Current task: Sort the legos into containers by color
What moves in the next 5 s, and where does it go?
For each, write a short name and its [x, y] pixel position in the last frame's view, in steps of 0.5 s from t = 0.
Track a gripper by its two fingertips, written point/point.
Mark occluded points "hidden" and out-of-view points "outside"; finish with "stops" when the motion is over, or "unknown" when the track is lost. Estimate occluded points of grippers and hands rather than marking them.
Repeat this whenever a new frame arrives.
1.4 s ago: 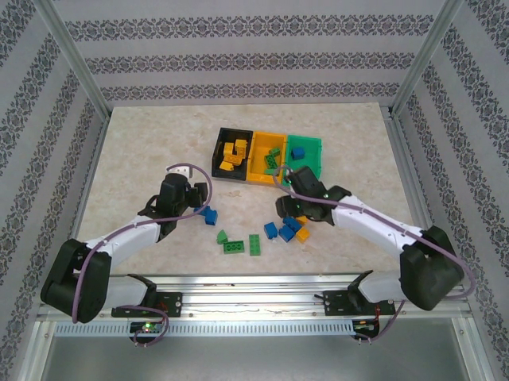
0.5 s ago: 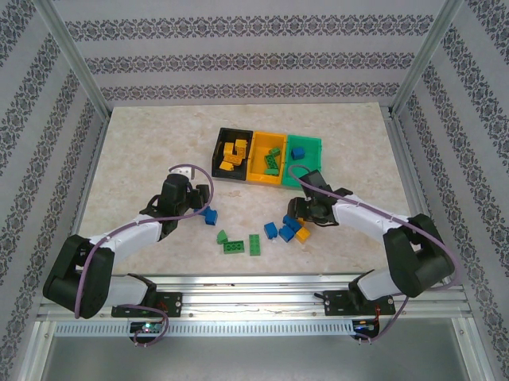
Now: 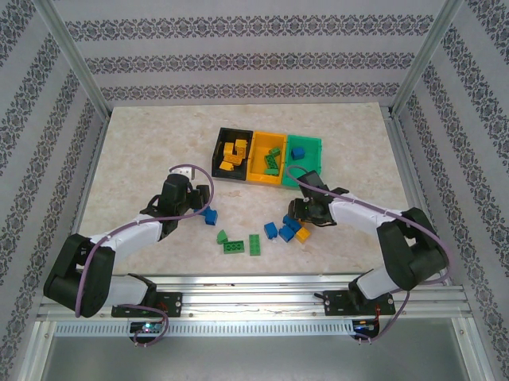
small yellow brick: [301, 218] [279, 196] [256, 174] [234, 152] stops
small yellow brick: [302, 235] [302, 235] [302, 235] [302, 235] [302, 235] hidden hidden hidden [238, 161] [232, 159] [223, 157]
robot's right gripper: [293, 213]/[308, 215] [289, 203]/[300, 204] [238, 144]/[248, 143] [236, 153]/[251, 151] [267, 197]/[283, 194] [295, 231]/[312, 229] [296, 238]/[311, 237] [293, 232]/[303, 231] [266, 195]/[276, 195] [224, 157]/[238, 155] [249, 187]/[264, 184]

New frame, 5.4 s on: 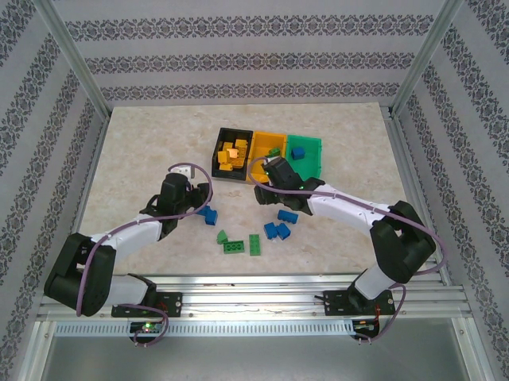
small blue brick: [204, 210] [202, 210] [202, 210] [202, 210] [202, 210] hidden [306, 162] stops
robot's left gripper: [192, 187]/[207, 186] [192, 194]/[207, 193] [191, 207]/[209, 204] [193, 211]/[208, 210] [207, 188]/[221, 188] [273, 150]/[286, 151] [280, 150]/[301, 154] [229, 181]/[251, 187] [203, 214]/[225, 219] [206, 221]/[217, 224] [221, 203]/[229, 205]
robot's right gripper: [261, 191]/[277, 186] [274, 189]/[290, 185] [272, 193]/[287, 188] [272, 192]/[288, 187] [289, 186]/[304, 185] [308, 182]/[322, 187] [306, 180]/[319, 185] [302, 181]/[315, 186] stops

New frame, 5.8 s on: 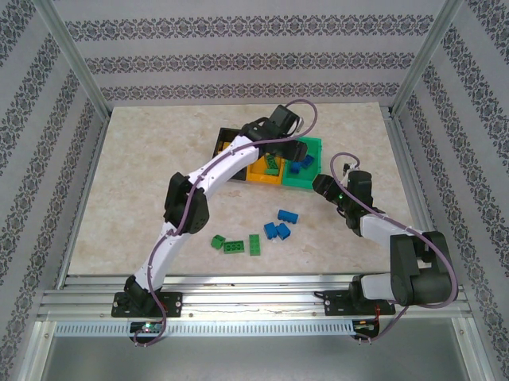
long blue brick: [288, 216] [288, 216] [288, 216] [288, 217] [248, 224] [224, 228] [225, 228] [228, 229] [231, 226] [238, 217] [253, 194]
robot's left gripper: [284, 148]/[300, 153] [271, 182]/[290, 192] [271, 203]/[292, 214] [279, 206]/[300, 218] [282, 209]/[295, 216] [265, 196]/[285, 207] [215, 219]/[235, 225] [229, 218]/[239, 220] [248, 187]/[264, 192] [221, 223]/[233, 228] [252, 190]/[257, 192]

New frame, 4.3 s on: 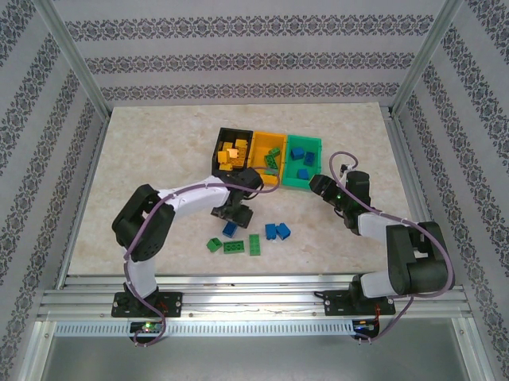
long blue brick: [231, 226] [247, 204] [277, 174] [293, 164] [293, 166] [293, 166] [293, 166] [293, 166] [293, 166] hidden [293, 166]
small blue brick: [283, 231] [283, 231] [283, 231] [283, 231] [283, 231] [284, 230] hidden hidden hidden hidden [297, 164]
small blue brick: [270, 231] [270, 231] [270, 231] [270, 231] [270, 231] [270, 231] [269, 231] [262, 227] stops
robot's left gripper: [223, 214]/[241, 222] [233, 214]/[238, 217] [281, 159]/[287, 161] [273, 165]/[292, 173] [226, 182]/[245, 188] [223, 194]/[241, 199] [229, 199]/[246, 204] [230, 201]/[246, 205] [234, 205]/[251, 209] [249, 215]/[265, 221] [260, 220]/[272, 225]
robot's right gripper: [312, 179]/[323, 186] [311, 180]/[322, 187] [311, 180]/[322, 187] [298, 187]/[311, 192] [275, 237]/[291, 234] [283, 238]/[295, 235] [286, 237]/[295, 234] [272, 221]/[284, 219] [283, 196]/[292, 196] [292, 159]/[308, 160] [298, 173]/[314, 175]

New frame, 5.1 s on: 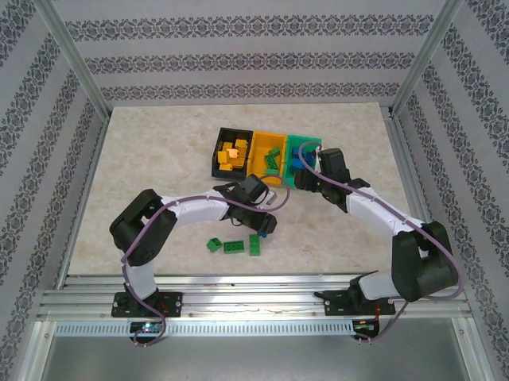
small blue brick: [263, 230] hidden hidden hidden [307, 159] [307, 159] [307, 159] [307, 159] [307, 159] hidden hidden
long green brick: [254, 244] [254, 244] [254, 244] [254, 244] [254, 244] [254, 244] [254, 244] hidden [265, 187] [264, 157] [264, 162]
robot's left gripper: [260, 222]/[271, 227] [263, 221]/[270, 224] [284, 178]/[291, 181] [290, 144]/[304, 148] [247, 169]/[262, 174] [208, 179]/[223, 180] [204, 183]/[219, 184] [202, 187]/[217, 188] [209, 203]/[223, 204] [219, 220]/[234, 223] [225, 227]/[243, 239]
robot's right gripper: [299, 176]/[316, 177] [305, 186]/[321, 187] [312, 185]/[328, 187] [317, 184]/[333, 187] [296, 190]/[311, 190] [255, 243]/[269, 239] [247, 248]/[262, 244] [253, 244]/[262, 242] [266, 192]/[272, 192] [260, 147]/[273, 148] [269, 166]/[283, 166]

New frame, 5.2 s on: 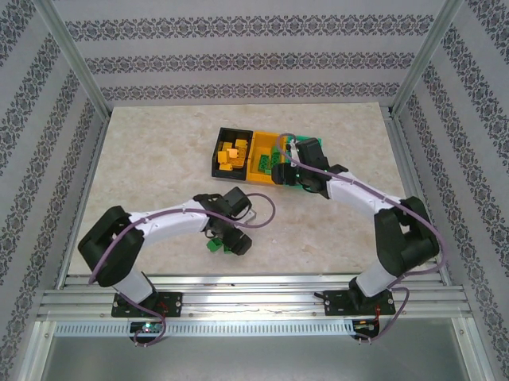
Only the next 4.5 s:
long green brick: [234, 247] [233, 241] [245, 221] hidden hidden [262, 158] stops
robot's left gripper: [227, 232]/[243, 247] [231, 240]/[236, 247] [251, 200]/[256, 205] [262, 152]/[275, 159] [225, 179]/[243, 187] [203, 235]/[220, 238] [210, 241]/[220, 242] [205, 245]/[223, 246] [208, 245]/[217, 246] [234, 212]/[242, 213]
robot's right gripper: [275, 173]/[289, 173] [280, 181]/[295, 180] [290, 186]/[305, 187] [297, 178]/[312, 180] [295, 182]/[310, 184] [292, 184]/[306, 186] stops

